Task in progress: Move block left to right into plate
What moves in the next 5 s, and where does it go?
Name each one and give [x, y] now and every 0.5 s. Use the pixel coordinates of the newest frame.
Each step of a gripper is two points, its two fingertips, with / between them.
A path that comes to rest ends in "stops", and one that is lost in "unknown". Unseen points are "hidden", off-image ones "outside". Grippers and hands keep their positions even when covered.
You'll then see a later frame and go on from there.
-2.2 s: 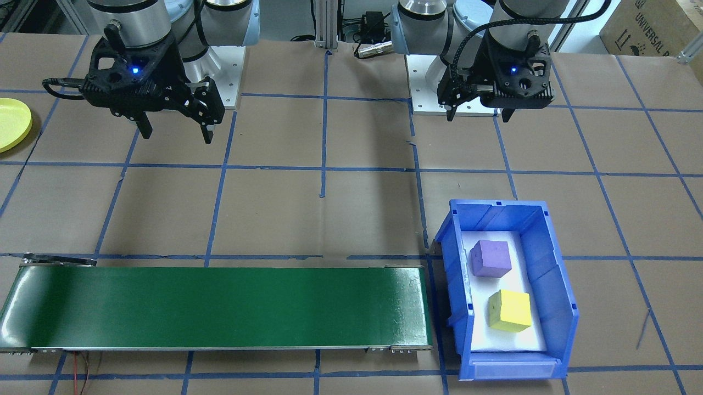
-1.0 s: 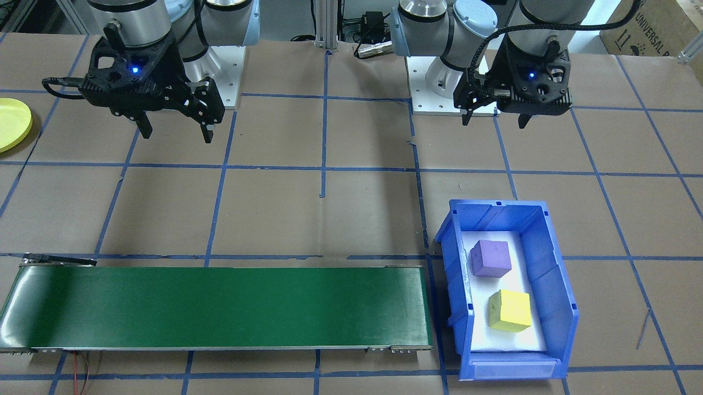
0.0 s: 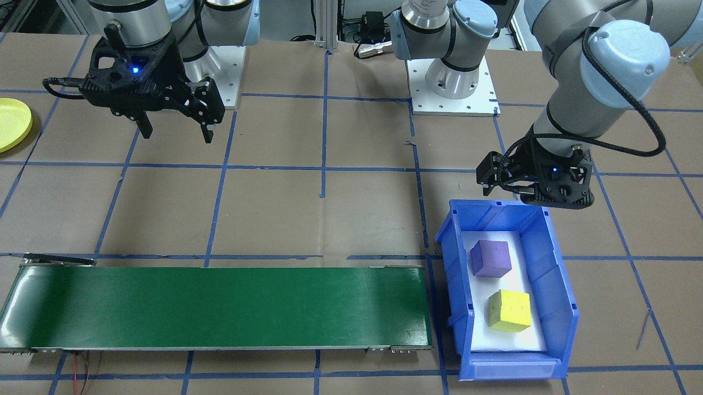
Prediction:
purple block: [491, 258] [491, 258] [491, 258] [491, 258] [491, 258] [489, 255] [481, 245] [473, 235] [447, 255] [418, 280] [388, 299]
right gripper: [485, 195]/[532, 202] [487, 211]/[532, 221] [483, 230]/[527, 239] [478, 250]/[522, 256] [476, 261]/[516, 266] [473, 255]/[509, 259] [465, 240]/[501, 242] [457, 225]/[492, 225] [431, 244]/[467, 244] [402, 269]/[438, 271] [395, 275]/[438, 281]

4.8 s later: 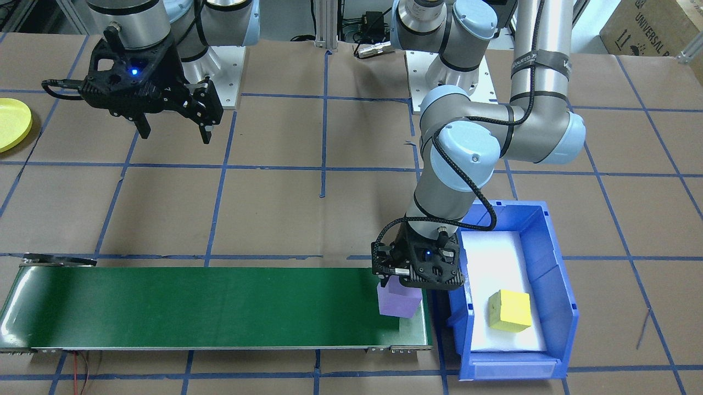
purple block: [399, 296] [368, 303] [349, 304] [331, 304] [314, 304] [298, 304] [281, 304] [263, 304] [244, 304] [229, 304] [215, 304]
yellow block: [510, 311] [510, 311] [510, 311] [510, 311] [510, 310] [511, 310] [512, 309] [478, 303] [442, 296] [426, 298] [419, 303]
left gripper: [146, 137]/[207, 143] [145, 137]/[206, 144] [145, 137]/[205, 144] [145, 137]/[205, 144] [151, 140]/[208, 146] [165, 148]/[213, 153] [179, 155]/[218, 160] [165, 171]/[202, 177] [149, 187]/[184, 195] [125, 210]/[155, 218] [97, 237]/[121, 244]
right gripper: [382, 285]/[418, 289] [419, 256]/[476, 266] [447, 270]/[501, 280] [474, 288]/[522, 299] [491, 299]/[533, 310] [494, 302]/[533, 311] [496, 304]/[532, 312] [463, 296]/[498, 302] [426, 287]/[461, 291] [411, 288]/[446, 293] [403, 293]/[438, 298]

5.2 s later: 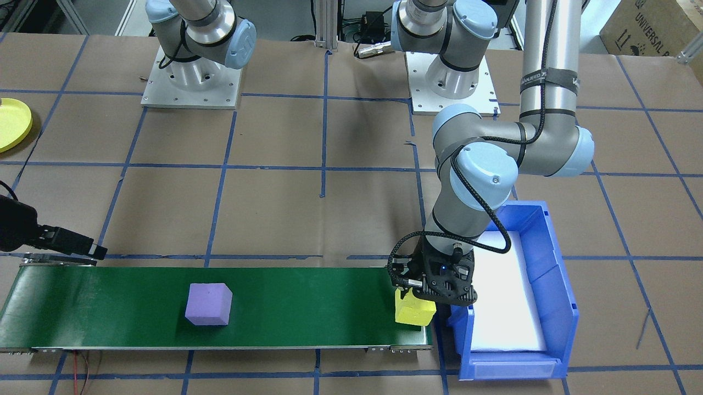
purple block: [209, 304] [186, 304] [165, 304] [149, 304] [130, 304] [107, 304] [88, 304] [73, 306] [57, 301] [41, 290] [26, 281]
yellow block: [415, 305] [397, 305] [379, 305] [364, 305] [347, 305] [324, 305] [304, 305] [286, 305] [269, 305] [254, 305] [238, 305]
left gripper: [83, 250]/[104, 257] [72, 263]/[90, 272] [62, 275]/[76, 286] [71, 273]/[84, 285] [75, 273]/[88, 286] [73, 277]/[87, 291] [73, 280]/[87, 294] [73, 284]/[88, 296] [65, 280]/[79, 292] [48, 270]/[62, 282] [33, 261]/[46, 272]
right gripper: [400, 295]/[434, 301] [420, 258]/[467, 264] [441, 219]/[499, 225] [463, 144]/[521, 148] [475, 103]/[534, 105] [474, 107]/[533, 108] [473, 112]/[532, 113] [471, 118]/[531, 121] [473, 121]/[533, 125] [478, 123]/[537, 126] [483, 124]/[541, 127]

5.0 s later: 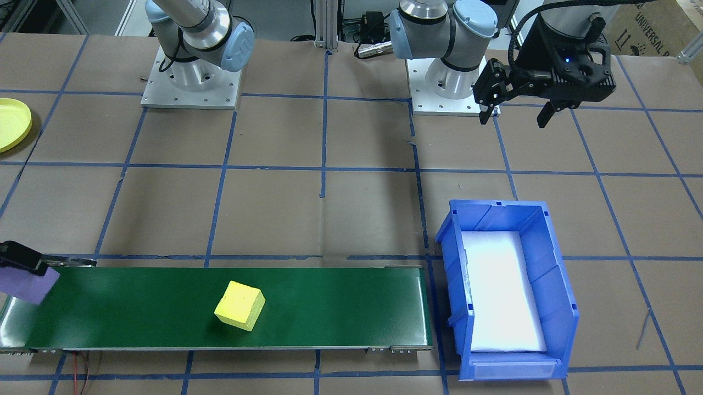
yellow block: [239, 305] [220, 305] [201, 305] [182, 305] [165, 305] [149, 305] [133, 305] [115, 305] [96, 305] [84, 306] [72, 305]
left gripper: [33, 261]/[46, 272] outside outside outside outside outside outside [42, 269]/[55, 281] [74, 294]/[88, 308] [77, 294]/[93, 309] [78, 292]/[96, 307]

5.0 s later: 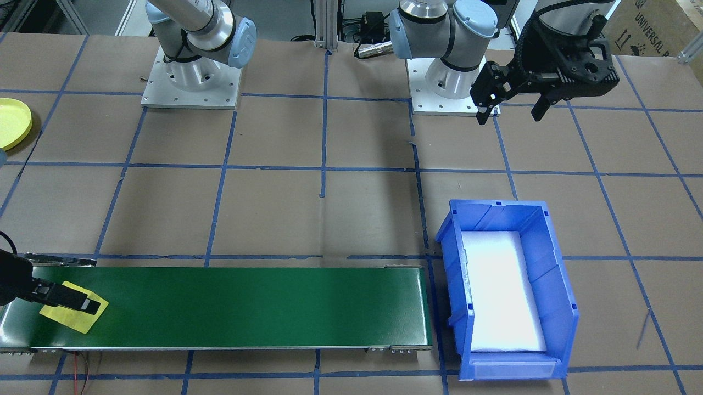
yellow block: [74, 307] [47, 271] [21, 236] hidden hidden hidden hidden [0, 113] stops
left gripper: [80, 294]/[98, 309] [51, 257]/[65, 271] [22, 220]/[32, 233] outside outside outside outside outside outside outside [60, 83]/[115, 93]

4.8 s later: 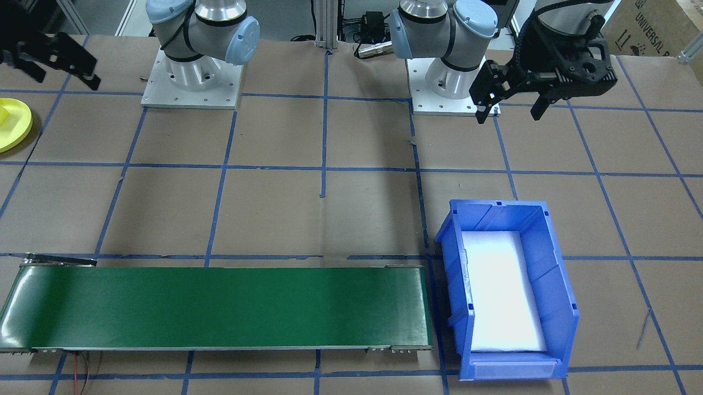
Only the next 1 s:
left gripper: [42, 79]/[97, 88] [94, 92]/[150, 102] [147, 105]/[203, 116]

